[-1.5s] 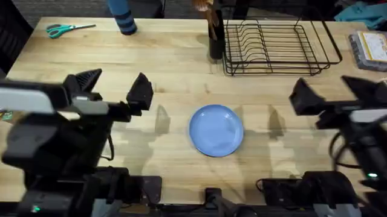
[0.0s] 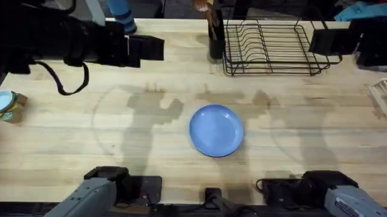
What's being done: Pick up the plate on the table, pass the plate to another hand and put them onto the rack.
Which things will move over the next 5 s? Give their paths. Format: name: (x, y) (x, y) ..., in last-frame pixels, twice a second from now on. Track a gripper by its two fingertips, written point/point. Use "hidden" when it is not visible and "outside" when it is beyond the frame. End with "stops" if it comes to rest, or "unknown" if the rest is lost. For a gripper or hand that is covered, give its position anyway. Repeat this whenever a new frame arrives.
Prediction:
blue plate: (216, 130) (216, 130) (216, 130) (216, 130) (216, 130) (216, 130) (216, 130) (216, 129) (219, 121) (221, 113) (230, 102)
robot's left gripper: (116, 46)/(151, 49) (127, 61)/(160, 63) (145, 70)/(176, 77) (182, 85)/(208, 98) (186, 99)/(208, 113) (186, 106)/(207, 118) (186, 105)/(207, 118) (192, 108)/(206, 117) (199, 110)/(200, 111) (207, 94)/(207, 94) (213, 80)/(213, 80)
robot's right gripper: (317, 38)/(363, 36) (318, 35)/(364, 33) (318, 35)/(364, 33) (316, 36)/(361, 34) (316, 37)/(361, 34) (315, 37)/(361, 34) (316, 37)/(361, 34) (316, 37)/(361, 34) (316, 37)/(361, 34) (309, 40)/(352, 37) (309, 40)/(352, 37)

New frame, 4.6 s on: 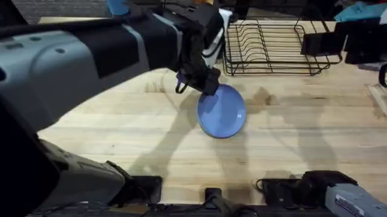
blue plate: (221, 111) (232, 100) (239, 85) (246, 77) (248, 76) (248, 73) (252, 60) (267, 28) (287, 11) (277, 7) (267, 4)
robot's left gripper: (207, 91)/(207, 91) (215, 79)/(215, 79) (221, 65)/(221, 65) (226, 55)/(226, 55) (226, 54)/(226, 54) (226, 54)/(226, 54) (215, 55)/(239, 49) (211, 41)/(234, 33) (210, 33)/(232, 25) stops
robot's right gripper: (309, 40)/(352, 37) (309, 40)/(352, 37) (290, 47)/(324, 45) (275, 56)/(301, 61) (266, 64)/(289, 71) (275, 66)/(276, 66) (280, 55)/(280, 55) (300, 12)/(300, 12) outside outside outside

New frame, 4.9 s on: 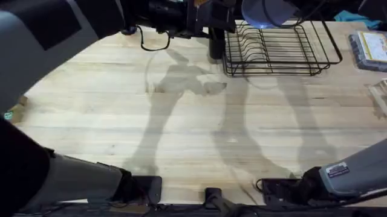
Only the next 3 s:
blue plate: (269, 4) (263, 6) (258, 8) (256, 18) stops
robot's right gripper: outside outside outside (261, 3)/outside (260, 1)/outside outside (265, 11)/outside

